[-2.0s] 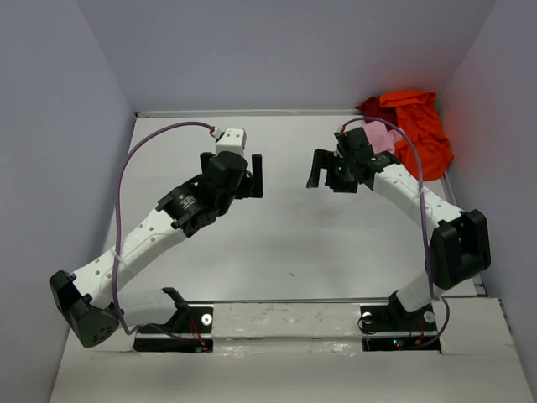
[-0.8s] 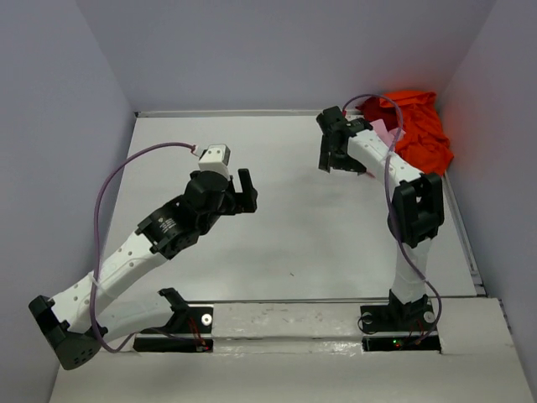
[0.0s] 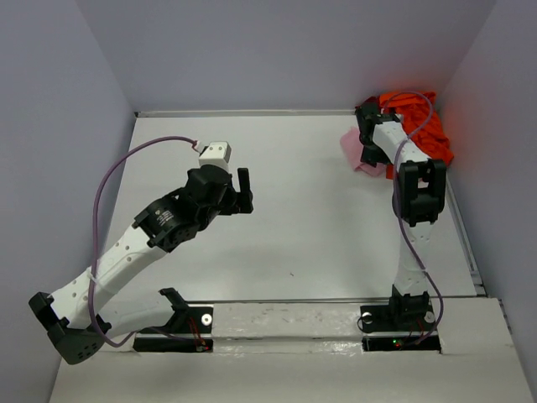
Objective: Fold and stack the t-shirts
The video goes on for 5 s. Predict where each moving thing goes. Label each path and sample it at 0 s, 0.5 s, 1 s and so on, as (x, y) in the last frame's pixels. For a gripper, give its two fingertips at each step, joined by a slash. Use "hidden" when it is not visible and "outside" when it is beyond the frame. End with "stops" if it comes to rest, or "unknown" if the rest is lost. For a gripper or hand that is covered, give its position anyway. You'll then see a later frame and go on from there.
pink t-shirt: (370, 149) (370, 149) (370, 149) (370, 149) (367, 148) (367, 148) (367, 148) (366, 148) (367, 146) (375, 136) (339, 130)
orange t-shirt: (418, 135) (418, 135) (418, 135) (418, 135) (417, 136) (417, 136) (417, 136) (417, 136) (417, 136) (417, 138) (415, 146)
left gripper: (193, 171)/(243, 170) (195, 170)/(245, 169) (196, 169)/(247, 168) (193, 170)/(243, 168) (185, 173)/(235, 171) (190, 172)/(241, 170) (192, 169)/(243, 167) (191, 169)/(241, 168) (192, 167)/(243, 165) (201, 160)/(253, 161) (206, 155)/(257, 156)
right gripper: (364, 163)/(387, 164) (364, 161)/(387, 162) (363, 159)/(387, 160) (370, 141)/(394, 146) (378, 148)/(402, 155) (385, 130)/(410, 139) (371, 139)/(401, 152) (368, 145)/(391, 155) (375, 150)/(380, 152) (381, 113)/(385, 116) (343, 90)/(346, 94)

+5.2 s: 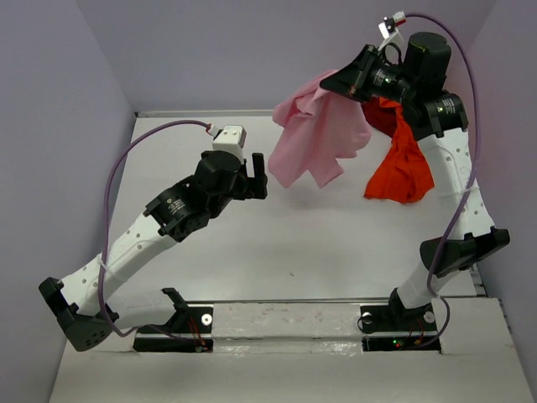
pink t-shirt: (319, 129) (298, 163) (312, 178) (299, 199) (292, 212) (291, 207) (288, 200) stops
left gripper: (206, 154)/(258, 154) (199, 154)/(251, 154) (199, 154)/(251, 155) (198, 153)/(250, 154) (195, 152)/(249, 153) (192, 153)/(246, 154) (198, 155)/(250, 156) (205, 156)/(257, 159) stops
right gripper: (321, 83)/(324, 86) (302, 112)/(305, 115) (302, 142)/(305, 145) (298, 158)/(301, 162) (280, 166)/(295, 167) (269, 176)/(302, 173) (293, 206)/(325, 202) (296, 223)/(328, 219) (288, 230)/(318, 224) (288, 234)/(307, 229) (293, 228)/(299, 227)

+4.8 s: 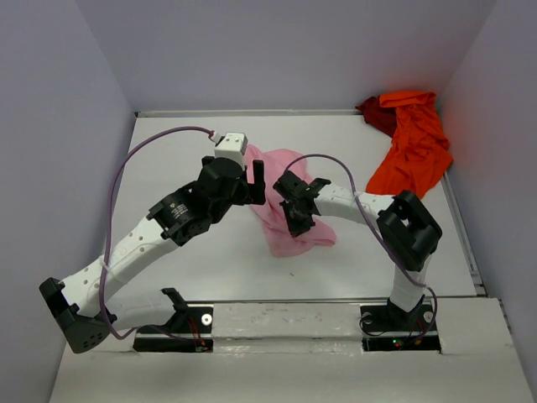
pink t-shirt: (288, 201) (287, 201) (292, 199) (298, 198) (302, 197) (302, 197) (302, 197) (300, 194) (295, 178) (296, 173) (295, 169)
left gripper: (207, 159)/(258, 161) (206, 159)/(258, 161) (206, 158)/(258, 161) (206, 158)/(258, 161) (206, 158)/(258, 161) (210, 157)/(261, 161) (208, 157)/(260, 160) (207, 156)/(258, 159) (207, 153)/(259, 156) (206, 150)/(259, 152) (212, 149)/(264, 150)
right gripper: (294, 234)/(300, 233) (290, 220)/(296, 219) (304, 214)/(317, 213) (317, 207)/(338, 206) (329, 205)/(356, 204) (328, 231)/(351, 230) (329, 228)/(340, 227) (327, 209)/(332, 209) (311, 133)/(315, 136) (302, 122)/(306, 126) (297, 114)/(300, 117)

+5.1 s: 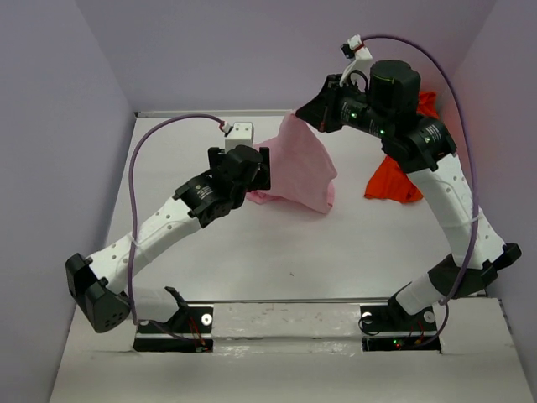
pink t-shirt: (295, 169) (305, 178) (296, 209) (250, 210) (262, 233) (270, 242) (271, 244) (272, 245) (273, 245) (273, 245) (269, 236)
left gripper: (213, 149)/(264, 149) (194, 154)/(242, 146) (151, 172)/(202, 155) (153, 167)/(206, 151) (176, 153)/(228, 142) (185, 159)/(235, 148) (207, 219)/(244, 210) (214, 222)/(251, 209) (210, 226)/(248, 214) (218, 221)/(245, 213) (231, 204)/(238, 201)
right gripper: (296, 113)/(299, 116) (305, 125)/(308, 128) (231, 177)/(235, 179) (243, 142)/(246, 145) (309, 169)/(313, 172) (311, 182)/(316, 184) (314, 183)/(319, 185) (314, 190)/(319, 190) (321, 194)/(326, 195) stops

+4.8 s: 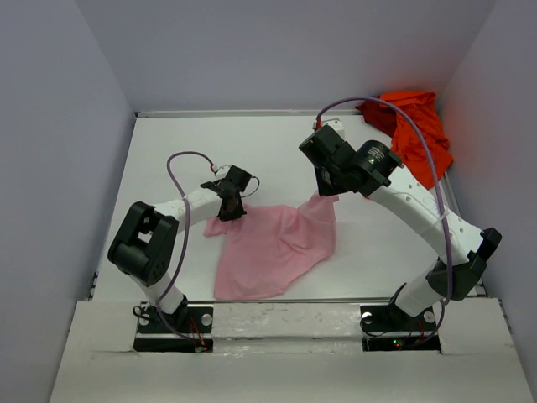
pink t-shirt: (273, 245) (263, 218) (262, 190) (267, 176) (280, 181) (336, 177) (346, 182) (260, 198) (236, 213) (233, 227) (231, 234)
left gripper: (230, 218)/(237, 216) (232, 175)/(239, 173) (214, 157)/(219, 154) (202, 147)/(207, 145) (201, 152)/(207, 150) (204, 154)/(209, 152) (201, 167)/(207, 163) (195, 180)/(201, 176) (193, 187)/(204, 182) (192, 193)/(209, 186) (192, 211)/(218, 200)
right gripper: (321, 194)/(326, 195) (320, 192)/(325, 193) (342, 154)/(346, 156) (357, 127)/(361, 130) (364, 117)/(367, 120) (386, 110)/(390, 113) (320, 115)/(325, 117) (219, 132)/(222, 135) (240, 150)/(244, 152) (293, 167)/(297, 169) (320, 176)/(325, 177)

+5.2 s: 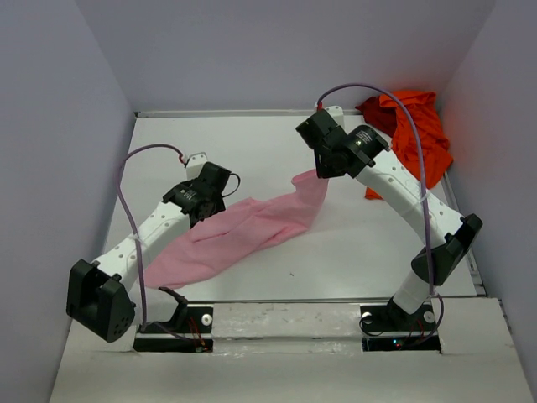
pink t-shirt: (231, 234) (231, 234) (231, 234) (231, 234) (230, 233) (228, 222) (224, 188) (258, 170) (270, 155) (272, 172) (268, 212)
left gripper: (193, 224)/(222, 210) (195, 230)/(222, 223) (190, 222)/(218, 216) (191, 222)/(214, 217) (199, 216)/(206, 214) (196, 183)/(202, 180) (176, 130)/(182, 128) (167, 132)/(173, 131) (158, 116)/(163, 119) (119, 120)/(123, 122) (184, 118)/(190, 122)
right gripper: (319, 175)/(324, 176) (322, 180)/(327, 181) (325, 183)/(330, 184) (324, 183)/(329, 184) (322, 180)/(327, 181) (321, 172)/(326, 173) (326, 149)/(330, 152) (354, 111)/(357, 115) (388, 74)/(390, 77) (422, 93)/(425, 93) (335, 85)/(337, 88)

